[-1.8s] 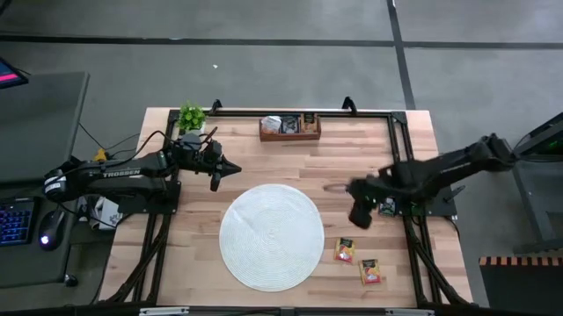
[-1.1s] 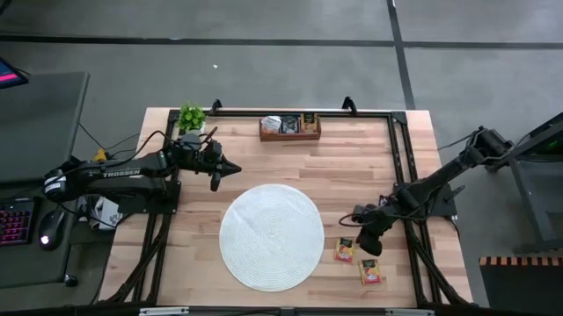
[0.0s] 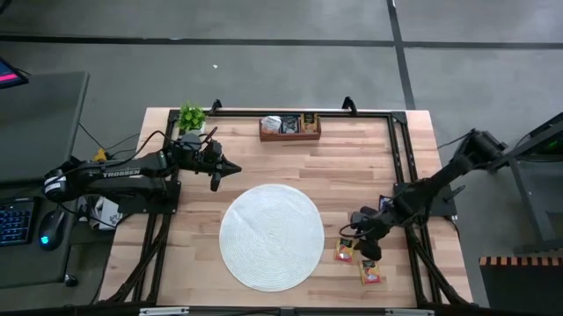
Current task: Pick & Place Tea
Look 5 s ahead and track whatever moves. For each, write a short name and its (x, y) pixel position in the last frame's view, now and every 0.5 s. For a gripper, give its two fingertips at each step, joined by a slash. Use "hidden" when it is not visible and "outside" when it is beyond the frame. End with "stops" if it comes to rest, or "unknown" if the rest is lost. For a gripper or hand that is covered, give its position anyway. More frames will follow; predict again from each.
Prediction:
orange and red tea packet: (345, 250) (344, 252) (342, 254) (341, 254) (339, 251) (331, 241) (324, 223) (313, 192) (311, 140) (308, 125) (306, 118)
robot's right gripper: (354, 249)/(354, 239) (351, 254)/(351, 244) (350, 253)/(351, 245) (350, 247)/(350, 246) (343, 245)/(343, 245) (340, 238)/(340, 238) (332, 221)/(332, 221) (323, 191)/(323, 191) (320, 141)/(320, 141) (313, 110)/(313, 110) (315, 112)/(315, 112)

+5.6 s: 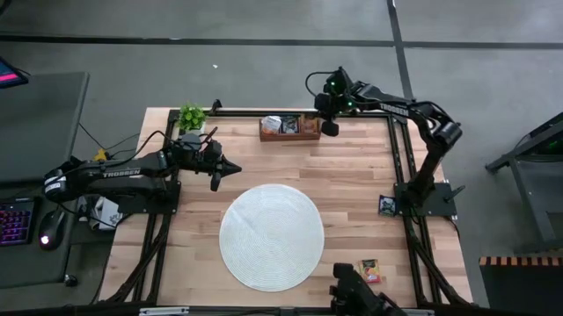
robot's right gripper: (315, 116)/(315, 116) (318, 117)/(318, 117) (315, 119)/(315, 119) (315, 119)/(316, 117) (325, 116)/(327, 111) (344, 134)/(346, 130) (360, 165)/(362, 160) (365, 198)/(366, 193) (370, 241)/(371, 235) (385, 262)/(385, 257) (386, 269)/(384, 259)

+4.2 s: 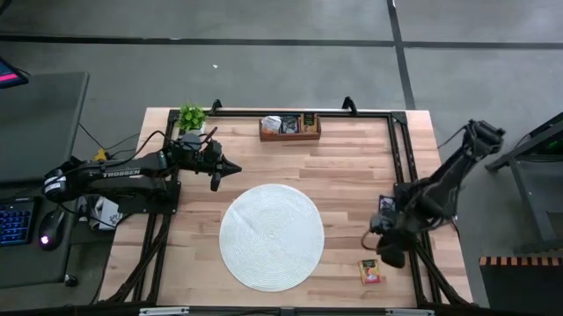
orange and red tea packet: (370, 271) (370, 271) (370, 271) (370, 271) (370, 271) (370, 272) (370, 273) (370, 273) (366, 270) (356, 262) (339, 240)
robot's right gripper: (378, 255)/(378, 249) (385, 266)/(384, 260) (386, 272)/(384, 259) (379, 270)/(378, 257) (374, 266)/(373, 254) (374, 272)/(373, 260) (375, 268)/(374, 260) (376, 263)/(376, 263) (372, 261)/(372, 261) (364, 255)/(364, 255) (348, 242)/(348, 242)

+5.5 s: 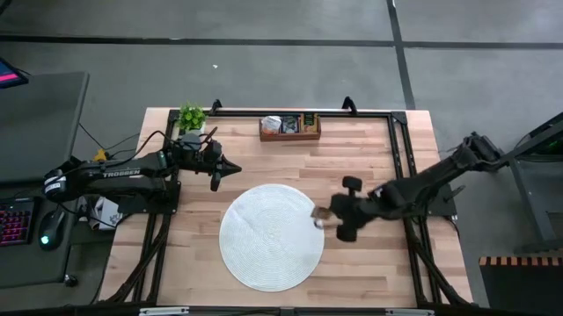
orange and red tea packet: (321, 213) (307, 176) (304, 136) (303, 115) (304, 116) (306, 119) (308, 122) stops
robot's right gripper: (330, 209)/(330, 209) (315, 174)/(315, 174) (313, 128)/(313, 128) (313, 111)/(313, 111) (307, 107)/(307, 107) (315, 113)/(315, 113) (315, 121)/(315, 121) (312, 121)/(312, 121) (313, 122)/(313, 119) (317, 119)/(318, 110) (344, 140)/(346, 131)

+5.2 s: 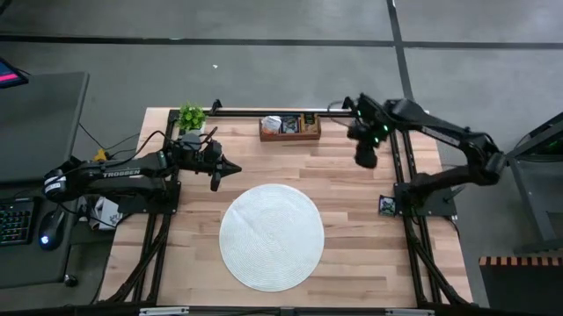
robot's right gripper: (354, 159)/(356, 150) (377, 203)/(380, 195) (379, 224)/(381, 216) (371, 229)/(375, 220) (378, 229)/(384, 220) (374, 228)/(380, 220) (368, 230)/(376, 218) (380, 220)/(387, 207) (379, 216)/(387, 203) (385, 213)/(393, 200) (384, 209)/(393, 197)

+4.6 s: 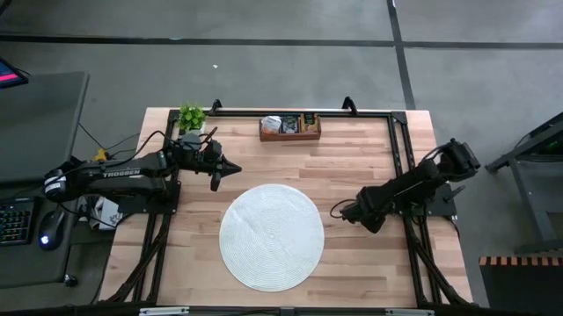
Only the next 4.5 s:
dark blue tea packet: (387, 205) (387, 205) (387, 205) (387, 205) (385, 204) (376, 203) hidden hidden hidden hidden
robot's right gripper: (386, 212)/(394, 199) (383, 208)/(391, 197) (382, 209)/(387, 203) (381, 210)/(386, 204) (381, 210)/(384, 206) (378, 209)/(378, 209) (358, 197)/(358, 197) (343, 177)/(343, 177) (319, 148)/(319, 148) (305, 130)/(305, 130)

